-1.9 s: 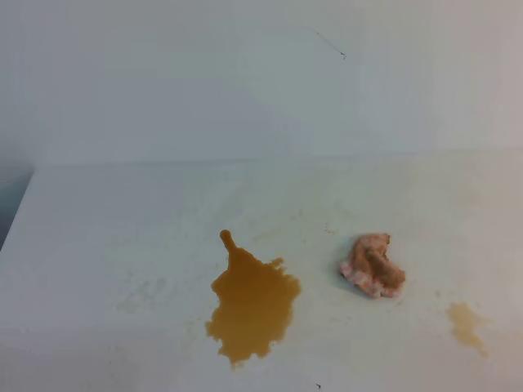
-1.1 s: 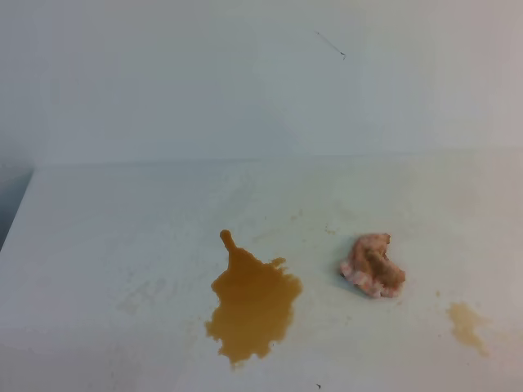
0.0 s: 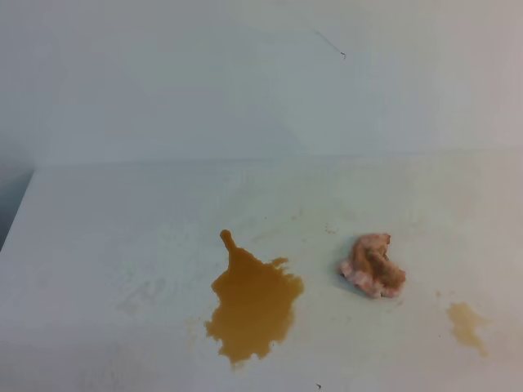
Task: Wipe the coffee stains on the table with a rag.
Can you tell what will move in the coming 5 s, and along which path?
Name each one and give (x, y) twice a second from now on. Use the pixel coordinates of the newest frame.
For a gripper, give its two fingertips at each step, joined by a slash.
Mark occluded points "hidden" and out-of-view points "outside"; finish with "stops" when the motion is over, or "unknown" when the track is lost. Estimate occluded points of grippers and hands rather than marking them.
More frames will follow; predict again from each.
stained pink rag: (373, 266) (373, 266) (373, 266) (373, 266) (373, 266) (373, 266) (373, 266) (369, 268) (337, 267) (256, 319) (235, 348)
robot's right gripper: outside outside outside outside (484, 336)/(484, 336) (454, 277)/(454, 277) (399, 249)/(422, 236) (366, 260)/(390, 243) (333, 259)/(337, 255) (245, 302)/(247, 297) (219, 335)/(221, 330)

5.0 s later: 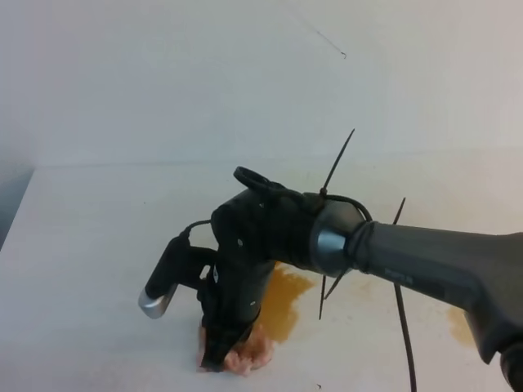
stained pink rag: (235, 348) (288, 292) (296, 262) (329, 216) (319, 248) (299, 243) (308, 251) (314, 275) (246, 288) (219, 295) (219, 253)
robot's right gripper: (219, 335)/(221, 330) (273, 292)/(275, 288) (281, 241)/(284, 237) (328, 207)/(332, 204) (307, 245)/(311, 243) (271, 253)/(275, 251) (312, 218)/(316, 215) (320, 261)/(324, 259) (246, 277)/(250, 274) (215, 301)/(218, 297) (217, 245)/(221, 242)

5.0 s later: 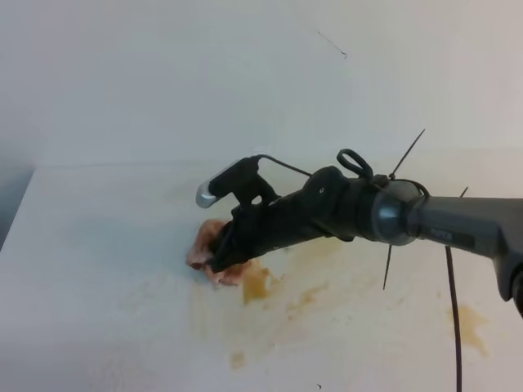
stained pink rag: (219, 253) (226, 228) (248, 237) (244, 278) (246, 295) (250, 305) (264, 301) (327, 252) (374, 239) (385, 249) (382, 264)
robot's right gripper: (217, 245)/(221, 242) (226, 212)/(230, 210) (251, 234)/(254, 232) (246, 276)/(248, 273) (265, 274)/(268, 270) (293, 252)/(297, 249) (265, 290)/(269, 288) (337, 236)/(341, 234) (377, 228)/(380, 225) (390, 221)/(398, 215) (395, 192)/(422, 169)

